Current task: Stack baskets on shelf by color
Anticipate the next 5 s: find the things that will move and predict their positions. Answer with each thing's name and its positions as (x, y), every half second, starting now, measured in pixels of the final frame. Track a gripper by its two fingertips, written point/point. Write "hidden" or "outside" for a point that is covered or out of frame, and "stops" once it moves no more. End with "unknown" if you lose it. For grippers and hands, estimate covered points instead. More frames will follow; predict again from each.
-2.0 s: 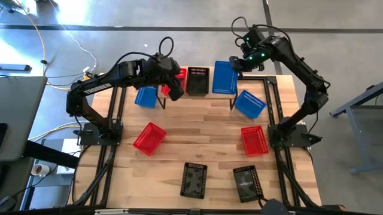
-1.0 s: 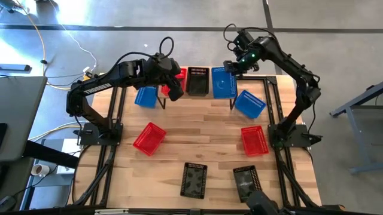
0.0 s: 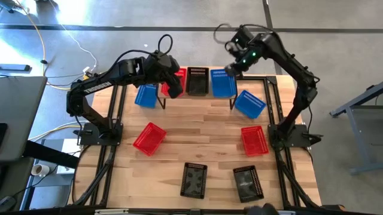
robot's left gripper: (179, 71)/(181, 76) (174, 74)/(177, 79) (164, 70)/(168, 74) (161, 68)/(165, 72) (161, 69)/(165, 73) (151, 85)/(155, 89) (147, 107)/(151, 110) (139, 122)/(143, 124) (139, 130)/(143, 133) (138, 133)/(142, 135) (140, 135)/(141, 135)
robot's right gripper: (230, 75)/(232, 74) (224, 95)/(225, 93) (221, 102)/(222, 100) (220, 100)/(221, 98) (219, 98)/(220, 96) (220, 92)/(221, 90) (220, 78)/(221, 76) stops

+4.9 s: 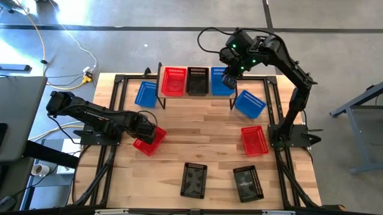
red plastic basket: (150, 139) (153, 138) (158, 136) (165, 123) (169, 99) (169, 80) (172, 72) (173, 73) (173, 75) stops
robot's left gripper: (139, 135)/(142, 136) (142, 136)/(142, 136) (148, 134)/(148, 134) (156, 125)/(156, 125) (157, 98)/(157, 98) (158, 76)/(158, 76) (160, 72)/(160, 72) (162, 75)/(162, 75) stops

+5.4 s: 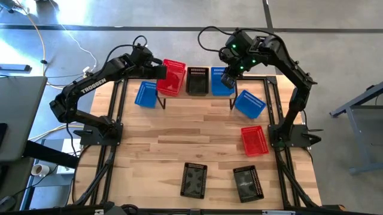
robot's left gripper: (160, 73)/(162, 73) (159, 72)/(161, 73) (161, 74)/(163, 75) (163, 72)/(163, 72) (162, 70)/(162, 70) (161, 73)/(161, 73) (163, 76)/(163, 76) (162, 76)/(164, 76) (160, 74)/(163, 74) (155, 77)/(157, 77) (157, 83)/(160, 83)

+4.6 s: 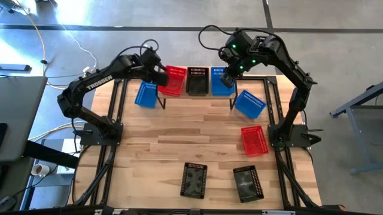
black plastic basket: (194, 180) (194, 180) (194, 180) (194, 180) (194, 180) (194, 180) (194, 180) (194, 180) (194, 180) (193, 182) (191, 170)
robot's left gripper: (156, 79)/(158, 79) (158, 83)/(160, 84) (156, 85)/(159, 86) (152, 82)/(154, 84) (151, 97)/(152, 99) (152, 103)/(153, 105) stops
robot's right gripper: (221, 77)/(222, 75) (221, 77)/(222, 75) (221, 78)/(222, 76) (213, 100)/(215, 98) (205, 133)/(207, 132) (207, 160)/(209, 158) (204, 173)/(208, 171) (203, 183)/(208, 182) (202, 185)/(207, 184) (205, 185)/(206, 185) (204, 170)/(204, 170)

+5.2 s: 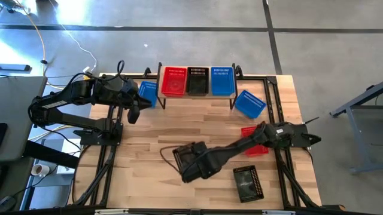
black plastic basket: (189, 161) (187, 132) (193, 109) (197, 95) (206, 78) (215, 77) (221, 69) (216, 63) (204, 60) (198, 68) (198, 73)
robot's left gripper: (152, 103)/(152, 105) (151, 98)/(152, 100) (151, 98)/(152, 100) (150, 92)/(151, 94) (149, 84)/(151, 86) (144, 76)/(146, 78) (143, 74)/(145, 76) (144, 70)/(147, 72) stops
robot's right gripper: (201, 160)/(201, 160) (198, 130)/(198, 130) (203, 105)/(203, 105) (208, 91)/(208, 91) (215, 76)/(215, 76) (222, 70)/(222, 70) (233, 73)/(233, 73) (220, 62)/(220, 62) (206, 63)/(206, 63) (204, 74)/(204, 74) (207, 78)/(207, 78)

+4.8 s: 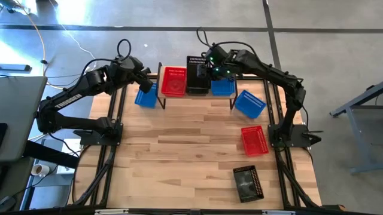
black plastic basket: (198, 72) (198, 74) (198, 75) (198, 75) (198, 75) (198, 78) stops
robot's left gripper: (144, 68)/(147, 70) (144, 68)/(147, 70) (144, 68)/(147, 70) (144, 68)/(146, 70) (145, 69)/(147, 71) (145, 69)/(147, 71) (145, 70)/(147, 72) (141, 85)/(143, 88) (139, 102)/(139, 104) (138, 108)/(138, 111) (141, 106)/(142, 111)
robot's right gripper: (207, 78)/(207, 78) (205, 81)/(205, 81) (206, 81)/(206, 81) (207, 80)/(207, 80) (206, 80)/(206, 80) (205, 81)/(207, 81) (206, 77)/(210, 78) (207, 77)/(210, 76) (215, 68)/(217, 67) (216, 68)/(219, 66) (214, 72)/(216, 70)

